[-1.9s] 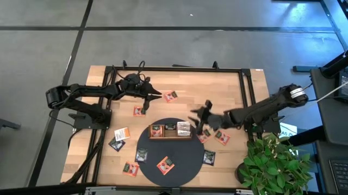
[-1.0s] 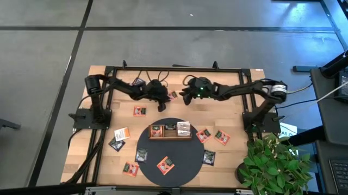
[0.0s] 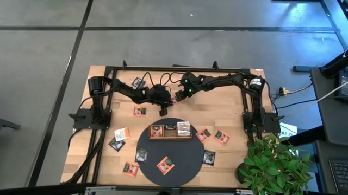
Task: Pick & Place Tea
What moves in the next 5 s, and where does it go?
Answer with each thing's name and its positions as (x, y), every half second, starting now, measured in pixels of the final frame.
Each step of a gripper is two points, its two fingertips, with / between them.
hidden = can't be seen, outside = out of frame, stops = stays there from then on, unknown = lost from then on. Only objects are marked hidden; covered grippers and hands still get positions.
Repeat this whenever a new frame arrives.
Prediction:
orange tea packet: (172, 100) (172, 100) (173, 100) (174, 100) (174, 101) (175, 101) (172, 107) stops
robot's left gripper: (173, 104)/(173, 106) (174, 102)/(174, 105) (174, 101)/(175, 103) (175, 101)/(176, 104) (172, 96)/(173, 98) (172, 94)/(172, 96) (172, 97)/(173, 104) (173, 95)/(174, 102) (172, 98)/(173, 105) (172, 99)/(173, 105) (172, 103)/(172, 103)
robot's right gripper: (178, 100)/(181, 98) (177, 103)/(180, 102) (177, 103)/(179, 102) (178, 102)/(178, 102) (181, 95)/(181, 95) (178, 98)/(178, 98) (176, 104)/(176, 104) stops

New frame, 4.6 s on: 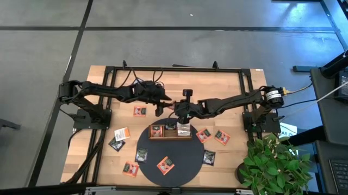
robot's right gripper: (177, 103)/(177, 103) (178, 104)/(178, 103) (182, 110)/(184, 102) (179, 110)/(180, 105) (182, 109)/(183, 106) (177, 106)/(178, 102) (172, 106)/(173, 102) (173, 104)/(173, 103) (174, 105)/(174, 104) (177, 107)/(177, 107) (175, 108)/(175, 108)

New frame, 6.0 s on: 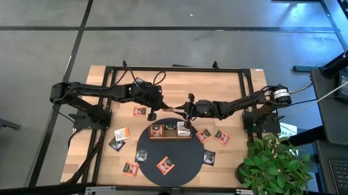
orange tea packet: (169, 109) (164, 118) (160, 126) (157, 131) stops
robot's left gripper: (168, 108)/(168, 108) (158, 122)/(158, 122) (158, 129)/(158, 129) (158, 126)/(158, 127) (158, 126)/(158, 127) (159, 122)/(159, 124) (157, 129)/(157, 131) (157, 126)/(158, 130) (158, 109)/(159, 114) (157, 111)/(158, 116) (156, 113)/(156, 118)
robot's right gripper: (174, 112)/(175, 108) (179, 105)/(182, 99) (179, 105)/(182, 99) (179, 105)/(182, 99) (179, 104)/(182, 98) (180, 93)/(181, 88) (180, 93)/(182, 88) (182, 95)/(184, 90) (183, 103)/(184, 98) (198, 121)/(201, 117) (218, 137)/(222, 133)

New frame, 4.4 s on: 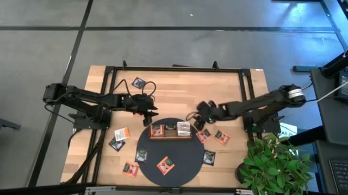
orange tea packet: (222, 137) hidden hidden hidden hidden (202, 106) stops
robot's left gripper: (158, 110)/(159, 114) (156, 113)/(156, 118) (157, 109)/(157, 114) (160, 108)/(160, 113) (159, 108)/(160, 113) (164, 105)/(165, 110) (184, 99)/(185, 104) (200, 100)/(202, 104) (200, 105)/(202, 109) stops
robot's right gripper: (194, 117)/(197, 113) (215, 136)/(219, 132) (221, 142)/(225, 138) (217, 126)/(223, 128) (204, 108)/(209, 110) (201, 98)/(206, 98) (202, 96)/(206, 94) (208, 92)/(212, 90) (209, 99)/(214, 97) (207, 103)/(211, 102) (207, 103)/(211, 102)

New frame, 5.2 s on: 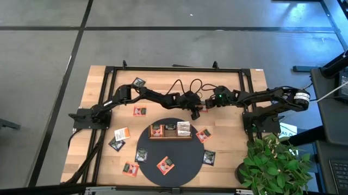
orange tea packet: (202, 108) (202, 109) (202, 109) (202, 108) (198, 103) (188, 101) (181, 105) (177, 109) (173, 110) (167, 113) (161, 121)
robot's left gripper: (201, 105)/(202, 109) (202, 107)/(203, 111) (202, 106)/(203, 111) (201, 105)/(202, 110) (185, 95)/(186, 100) (180, 106)/(180, 111) (172, 103)/(172, 108) (172, 103)/(172, 107) (173, 104)/(173, 106) (169, 107)/(169, 107) (159, 117)/(159, 117)
robot's right gripper: (206, 104)/(210, 103) (205, 108)/(209, 107) (208, 108)/(210, 107) (210, 106)/(210, 105) (201, 101)/(201, 101) (188, 99)/(188, 99) (185, 105)/(185, 105) (180, 107)/(180, 107) (179, 107)/(179, 107) (179, 109)/(179, 107) (183, 104)/(187, 98)

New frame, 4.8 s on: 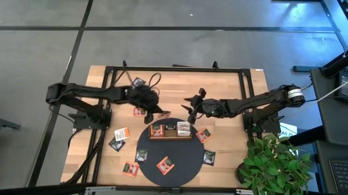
orange tea packet: (164, 115) (157, 127) (157, 131) stops
robot's left gripper: (163, 112)/(163, 112) (154, 123)/(154, 123) (154, 128)/(154, 128) (154, 128)/(154, 128) (154, 128)/(154, 129) (157, 125)/(156, 129) (171, 124)/(170, 128) (194, 128)/(193, 132) (203, 133)/(202, 137) (203, 134)/(202, 137) (203, 137)/(202, 141)
robot's right gripper: (182, 105)/(184, 99) (184, 104)/(187, 98) (183, 104)/(187, 98) (184, 105)/(187, 98) (185, 105)/(188, 99) (185, 105)/(189, 99) (193, 120)/(196, 115) (203, 130)/(206, 126) (209, 131)/(214, 128) stops

